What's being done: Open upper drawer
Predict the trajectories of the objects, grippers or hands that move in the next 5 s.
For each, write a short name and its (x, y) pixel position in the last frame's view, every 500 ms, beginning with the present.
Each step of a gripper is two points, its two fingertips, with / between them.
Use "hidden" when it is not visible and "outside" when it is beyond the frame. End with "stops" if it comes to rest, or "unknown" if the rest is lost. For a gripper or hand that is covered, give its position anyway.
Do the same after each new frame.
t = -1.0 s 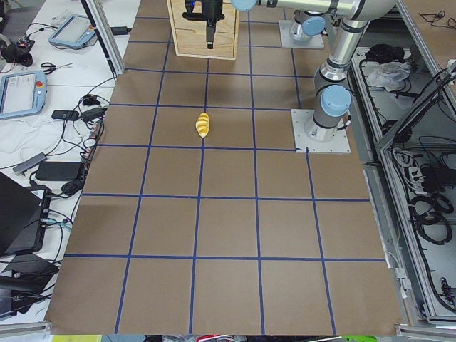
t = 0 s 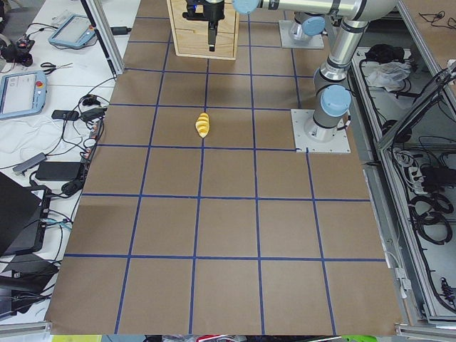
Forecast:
robot gripper: (212, 51)/(212, 47) (211, 50)/(211, 47) (208, 48)/(208, 44) (202, 43)/(202, 39) (195, 38)/(195, 34) (193, 34)/(193, 31) (195, 33)/(195, 30) (196, 34)/(196, 31) (196, 37)/(196, 34) (197, 41)/(197, 37) (195, 44)/(195, 40)

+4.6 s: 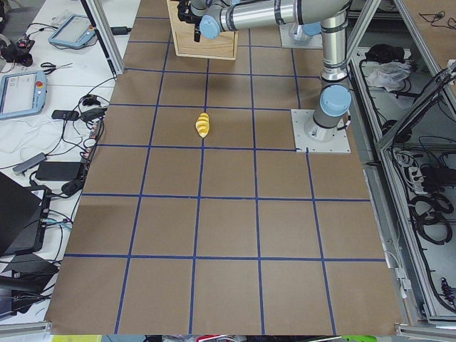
wooden drawer with black handle: (204, 9) (203, 12) (203, 15) (202, 18) (202, 22) (201, 25) stops
robot gripper: (197, 41)/(197, 38) (195, 44)/(195, 41) (193, 48)/(194, 44) (192, 51)/(192, 47) (191, 55)/(192, 51) (191, 59)/(191, 55) (191, 62)/(191, 58) (192, 64)/(192, 60) (201, 61)/(201, 58) (207, 57)/(207, 53) (210, 51)/(210, 47)

